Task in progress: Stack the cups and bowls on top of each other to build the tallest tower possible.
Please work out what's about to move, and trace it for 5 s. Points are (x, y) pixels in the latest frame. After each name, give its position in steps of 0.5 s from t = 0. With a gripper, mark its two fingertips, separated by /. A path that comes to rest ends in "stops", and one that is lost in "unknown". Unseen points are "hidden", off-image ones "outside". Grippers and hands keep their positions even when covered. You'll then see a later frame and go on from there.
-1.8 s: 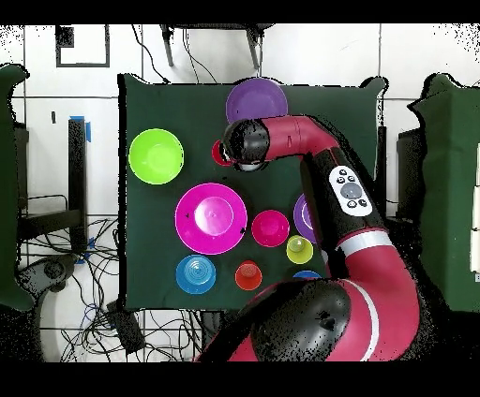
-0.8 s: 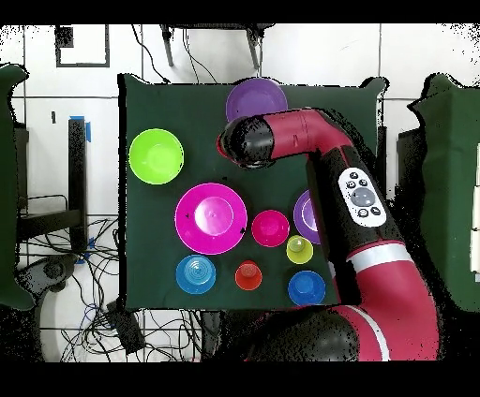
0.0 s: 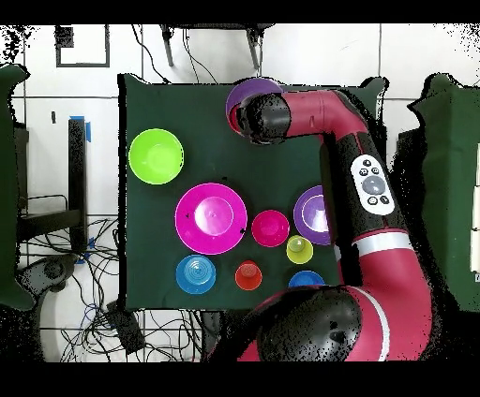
red cup: (244, 118) (245, 112) (247, 110) (249, 109) (255, 106) (257, 106) (257, 106) (257, 106) (257, 106) hidden (257, 106)
gripper: (255, 117)/(255, 117) (257, 109)/(257, 109) (256, 108)/(256, 108) (259, 106)/(259, 106) (259, 106)/(262, 105) (254, 108)/(267, 103) (255, 109)/(268, 104) (264, 106)/(278, 100) (270, 94)/(286, 87) (246, 125)/(261, 117) (212, 168)/(227, 161)

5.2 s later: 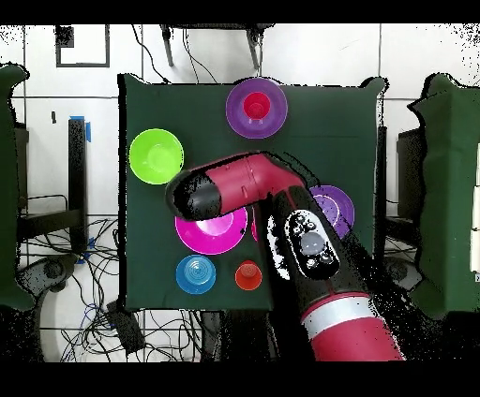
purple bowl: (324, 215) (324, 215) (324, 215) (324, 215) (324, 215) (324, 215) (324, 215) (324, 215) (324, 215) (309, 210) (310, 213)
gripper: (203, 187)/(218, 180) (207, 201)/(221, 196) (212, 208)/(226, 202) (208, 210)/(220, 205) (215, 209)/(228, 204) (231, 203)/(245, 199) (246, 199)/(260, 195) (274, 203)/(288, 200) (295, 217)/(309, 215) (287, 226)/(300, 223) (286, 227)/(299, 224)

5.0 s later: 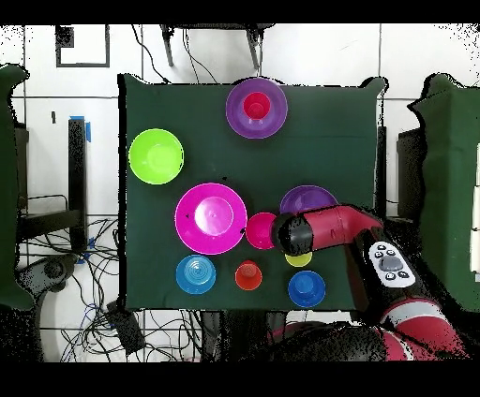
purple bowl: (310, 213) (315, 212) (313, 212) (320, 214) (320, 215) (321, 214) (322, 210) (322, 205) (324, 196) (326, 186) (324, 190)
gripper: (286, 227)/(299, 224) (285, 222)/(299, 218) (286, 220)/(299, 216) (291, 212)/(305, 208) (302, 200)/(315, 195) (305, 197)/(317, 192) (311, 190)/(323, 185) (322, 179)/(335, 173) (330, 169)/(343, 163) (331, 161)/(344, 156) (331, 167)/(344, 160)

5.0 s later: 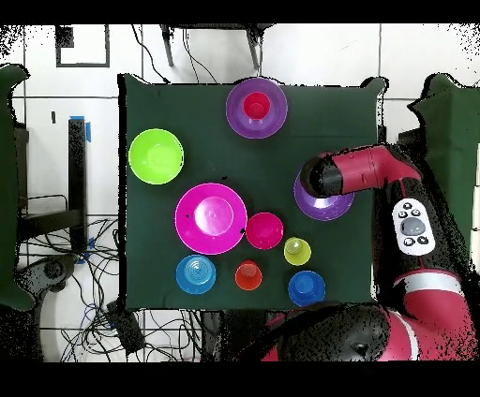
gripper: (331, 164)/(344, 158) (333, 173)/(347, 166) (326, 176)/(341, 170) (296, 198)/(311, 194) (277, 221)/(291, 216) (263, 219)/(276, 214) (254, 218)/(266, 212) (256, 223)/(268, 217) (262, 225)/(272, 219) (267, 222)/(268, 222) (267, 221)/(268, 220)

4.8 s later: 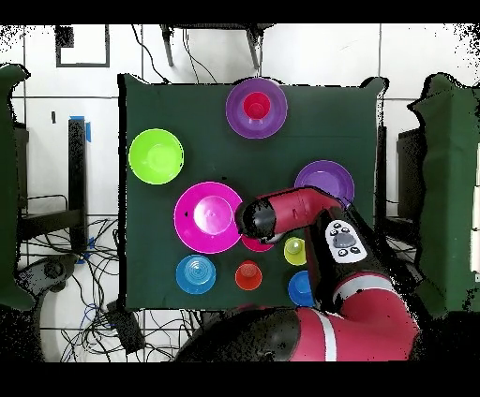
small pink bowl: (258, 234) (267, 222) (279, 205) (283, 181) (277, 158) (269, 132) (263, 113) (265, 106) (270, 97) (269, 95) (265, 95)
gripper: (267, 222)/(268, 222) (275, 215)/(275, 215) (296, 198)/(296, 198) (304, 174)/(304, 174) (293, 156)/(293, 156) (287, 132)/(287, 132) (277, 111)/(277, 111) (281, 106)/(281, 106) (287, 96)/(287, 96) (288, 95)/(288, 95) (281, 96)/(281, 96)

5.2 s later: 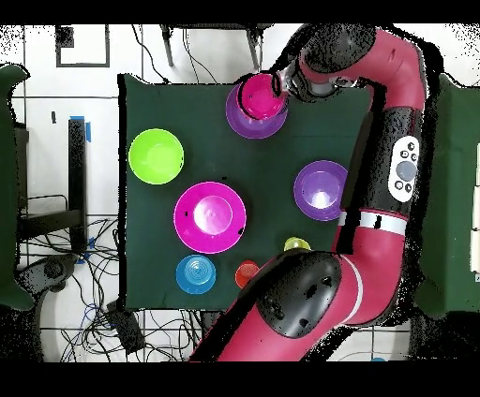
gripper: (279, 96)/(279, 96) (279, 94)/(279, 94) (278, 96)/(278, 96) (276, 100)/(276, 100) (276, 99)/(276, 99) (276, 99)/(276, 99) (270, 100)/(284, 99) (270, 101)/(284, 99) (275, 109)/(289, 106) (276, 128)/(292, 123) (261, 155)/(276, 148)

